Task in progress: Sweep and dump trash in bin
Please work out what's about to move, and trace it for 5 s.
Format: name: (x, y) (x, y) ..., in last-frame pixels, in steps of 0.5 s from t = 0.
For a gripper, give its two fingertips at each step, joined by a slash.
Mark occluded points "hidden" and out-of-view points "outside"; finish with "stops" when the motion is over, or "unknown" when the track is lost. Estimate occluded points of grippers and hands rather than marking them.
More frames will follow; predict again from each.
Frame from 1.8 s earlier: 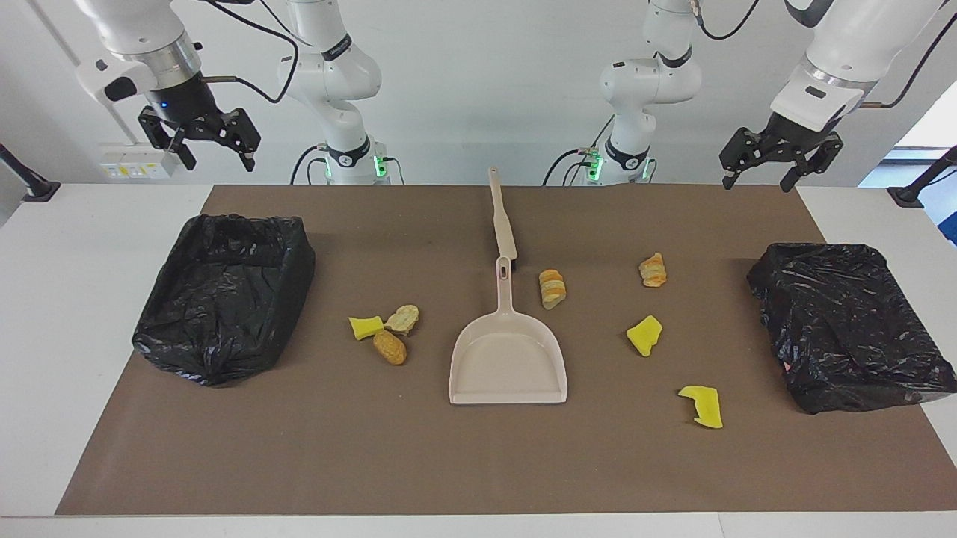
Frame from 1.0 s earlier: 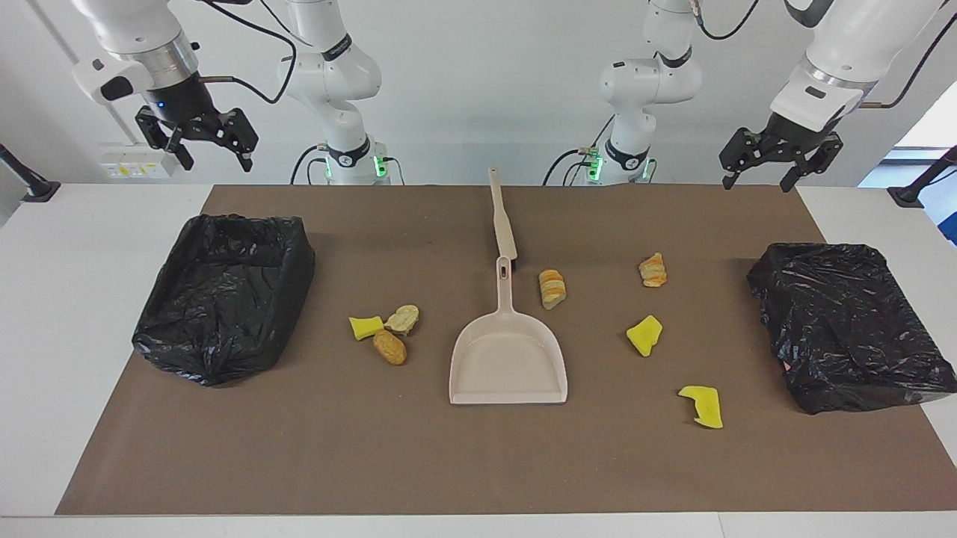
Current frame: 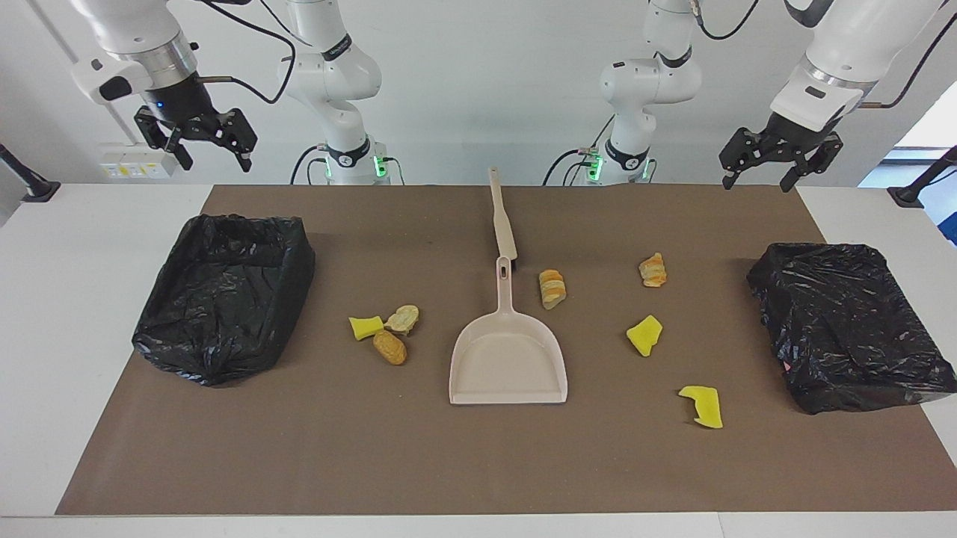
robot's left gripper: (730, 185)/(784, 187) (730, 185)/(784, 187) (730, 186)/(783, 188) (701, 195)/(751, 200) (601, 220)/(643, 224) (534, 220)/(571, 227) (485, 197)/(520, 203) (480, 193)/(512, 198) (491, 199)/(503, 200) stops
robot's right gripper: (191, 167)/(245, 169) (191, 167)/(245, 169) (191, 167)/(245, 169) (194, 169)/(248, 171) (260, 217)/(311, 217) (320, 258)/(366, 261) (384, 269)/(429, 271) (438, 282)/(482, 284) (477, 287)/(518, 286) stops

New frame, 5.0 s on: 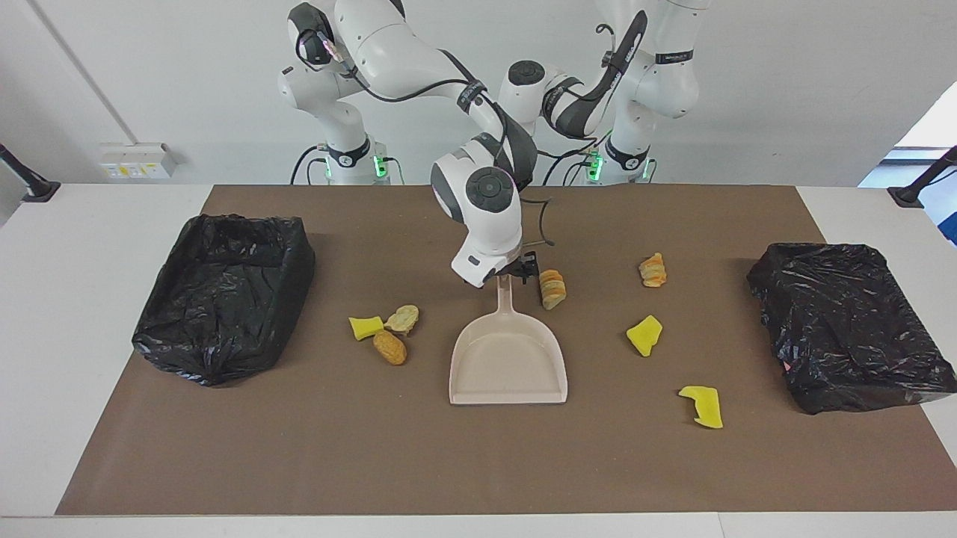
beige dustpan: (507, 350) (507, 350) (517, 350) (511, 348) (486, 336) (476, 320) (482, 291) (484, 277) stops
beige hand brush: hidden hidden hidden (553, 230) (599, 252) (631, 275) (713, 336) (753, 366) (716, 366) (654, 350) (603, 323)
yellow sponge wedge: (644, 335) (644, 335) (644, 335) (644, 335) (644, 335) (644, 335) (644, 335) (644, 335) (644, 335) (629, 322) (603, 301)
L-shaped yellow sponge scrap: (703, 405) (703, 405) (703, 405) (703, 405) (703, 405) (703, 405) (703, 405) (703, 405) (676, 389) (626, 359) (578, 331)
robot's left gripper: (493, 199)/(502, 200) (495, 198)/(504, 199) (515, 201)/(524, 201) (544, 199)/(554, 199) (592, 223)/(603, 223) (655, 264)/(667, 264) (714, 307)/(727, 307) (743, 343)/(756, 346) (712, 332)/(724, 337) (669, 311)/(680, 317) (604, 281)/(614, 286)
robot's right gripper: (483, 286)/(522, 282) (494, 288)/(510, 286) (495, 288)/(509, 285) (469, 291)/(481, 285) (413, 290)/(423, 279) (421, 275)/(426, 263) (419, 261)/(424, 250) (425, 257)/(428, 246) stops

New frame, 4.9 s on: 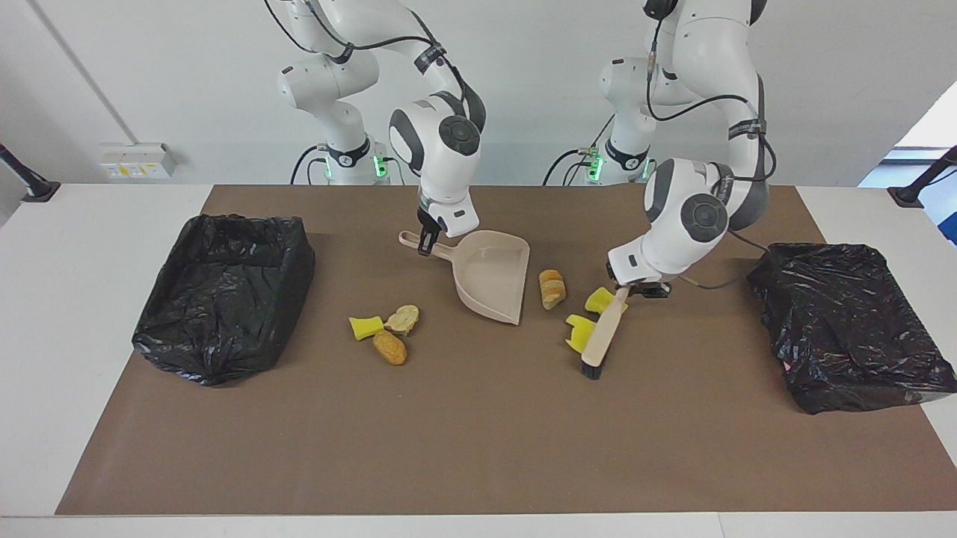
beige hand brush: (607, 326) (567, 298) (543, 273) (609, 269) (660, 248) (675, 239) (635, 262) (573, 272) (536, 269) (549, 276) (579, 284)
striped bread piece: (552, 288) (545, 279) (539, 272) (543, 278) (543, 278) (543, 278) (543, 278) (517, 263) (499, 252) (496, 250) (488, 254)
croissant chunk: hidden hidden (652, 271) (652, 271) (652, 271) (652, 271) (619, 291) (555, 300) (514, 298) (498, 296) (480, 299)
yellow sponge wedge: (604, 302) (597, 293) (591, 285) (591, 285) (591, 285) (591, 285) (586, 285) (543, 277) (510, 270) (498, 268) (483, 271)
L-shaped yellow sponge scrap: (582, 333) (545, 310) (515, 293) (528, 309) (528, 309) (528, 309) (528, 309) (511, 305) (484, 293) (471, 282) (457, 280)
robot's left gripper: (612, 285)/(622, 290) (566, 250)/(575, 256) (552, 234)/(561, 239) (632, 234)/(643, 235) (654, 218)/(665, 215) (655, 208)/(664, 205) (620, 235)/(630, 234) (564, 252)/(574, 253) (517, 232)/(527, 235) (525, 239)/(535, 242) (576, 253)/(587, 253)

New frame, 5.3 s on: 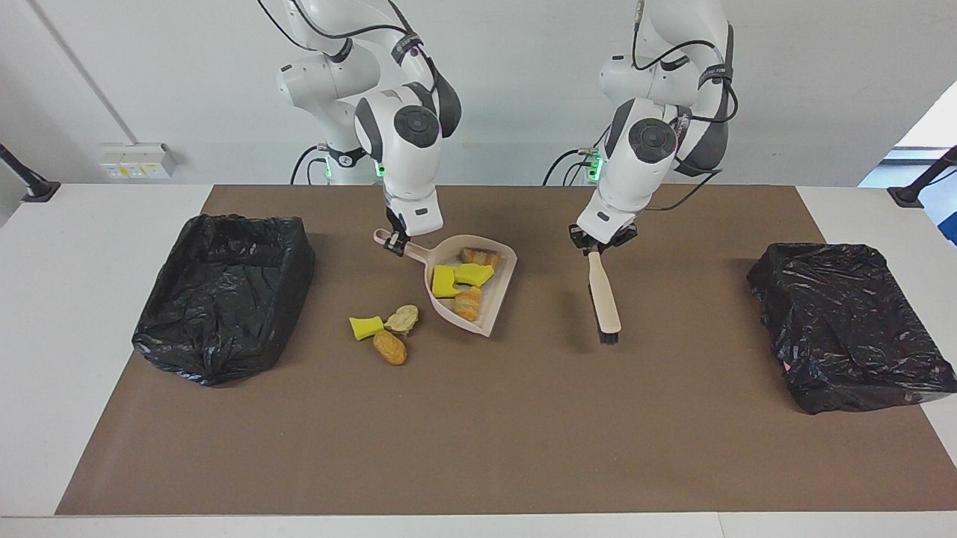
beige dustpan: (464, 278) (410, 273) (355, 266) (234, 256) (162, 247) (147, 247) (135, 258) (126, 268) (127, 269) (127, 262) (127, 259)
beige hand brush: (601, 287) (582, 272) (542, 247) (519, 233) stops
striped bread piece: (480, 259) (434, 253) (385, 244) (272, 235) (203, 232) (188, 233) (177, 241) (168, 248) (169, 248) (181, 245) (224, 247)
croissant chunk: (468, 303) (410, 303) (352, 294) (225, 284) (152, 275) (139, 275) (139, 287) (140, 298) (145, 299) (197, 309) (199, 311)
yellow sponge wedge: (474, 275) (423, 271) (370, 262) (251, 250) (182, 245) (168, 246) (161, 257) (154, 266) (157, 267) (188, 272) (200, 275)
L-shaped yellow sponge scrap: (446, 282) (387, 278) (329, 268) (209, 254) (137, 244) (122, 244) (118, 256) (115, 266) (118, 270) (154, 282) (170, 271)
robot's left gripper: (586, 253)/(597, 253) (568, 241)/(578, 240) (521, 209)/(530, 209) (508, 205)/(517, 205) (505, 206)/(523, 205) (532, 213)/(569, 212) (598, 241)/(640, 243) (660, 233)/(706, 237) (705, 209)/(753, 212) (717, 207)/(766, 208) (731, 201)/(781, 201)
robot's right gripper: (400, 255)/(405, 245) (341, 246)/(350, 235) (260, 229)/(271, 218) (160, 216)/(173, 206) (85, 199)/(101, 190) (49, 201)/(64, 192) (38, 211)/(52, 200) (35, 224)/(47, 212) (24, 220)/(36, 208) (35, 217)/(47, 204) (30, 212)/(42, 199)

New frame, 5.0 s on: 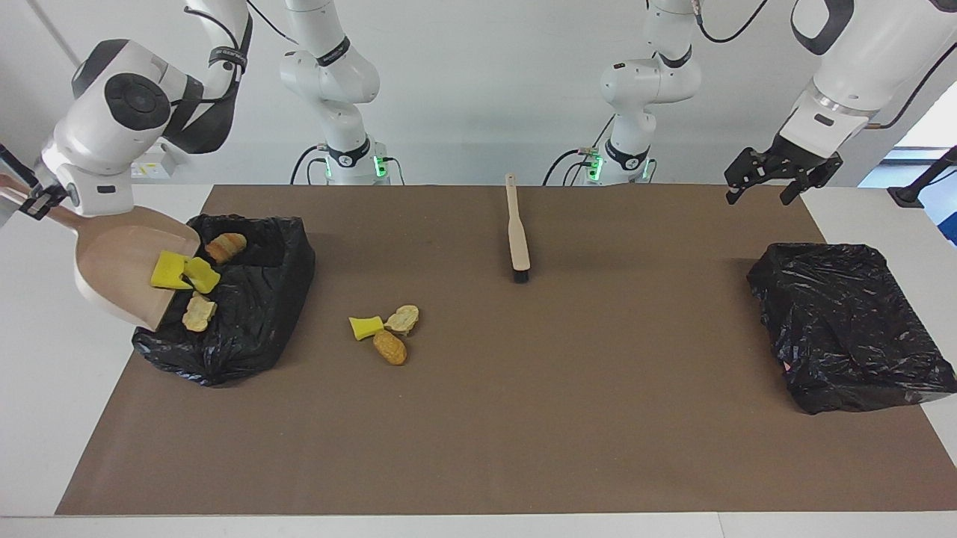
beige dustpan: (127, 259) (124, 255) (113, 242) (134, 232) (217, 251) (324, 287) (398, 308) (418, 316) (502, 347) (531, 357) (531, 355)
L-shaped yellow sponge scrap: (170, 271) (178, 271) (178, 280) (169, 296) (165, 303) stops
robot's right gripper: (30, 212)/(42, 199) (25, 207)/(36, 194) (7, 177)/(20, 164) (50, 173)/(63, 160) (142, 195)/(156, 185) (269, 226)/(283, 218) (372, 248)/(386, 243) (441, 254)/(455, 252) (503, 283)/(517, 282) (520, 291)/(534, 290) (518, 291)/(532, 290)

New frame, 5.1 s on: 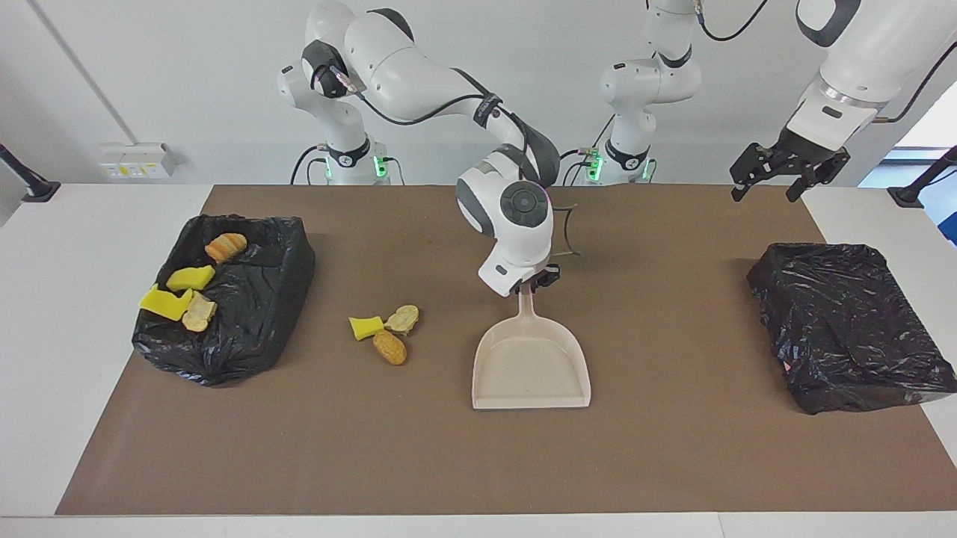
beige hand brush: hidden hidden (517, 233) (517, 233) (517, 233) (517, 233) (517, 233) (517, 233) (481, 225) (424, 235) (371, 262)
robot's left gripper: (739, 197)/(790, 197) (739, 197)/(790, 197) (739, 197)/(790, 197) (739, 197)/(790, 197) (727, 203)/(779, 204) (665, 260)/(715, 262) (584, 294)/(629, 295) (507, 289)/(548, 292) (510, 287)/(538, 289) (510, 286)/(534, 287) (516, 286)/(529, 286)
robot's right gripper: (518, 291)/(531, 291) (507, 287)/(545, 284) (500, 252)/(542, 248) (495, 202)/(533, 197) (495, 190)/(531, 186) (494, 191)/(527, 186) (506, 192)/(518, 190) (507, 191)/(516, 190) (476, 174)/(486, 173) (411, 188)/(423, 188) (347, 225)/(359, 224)

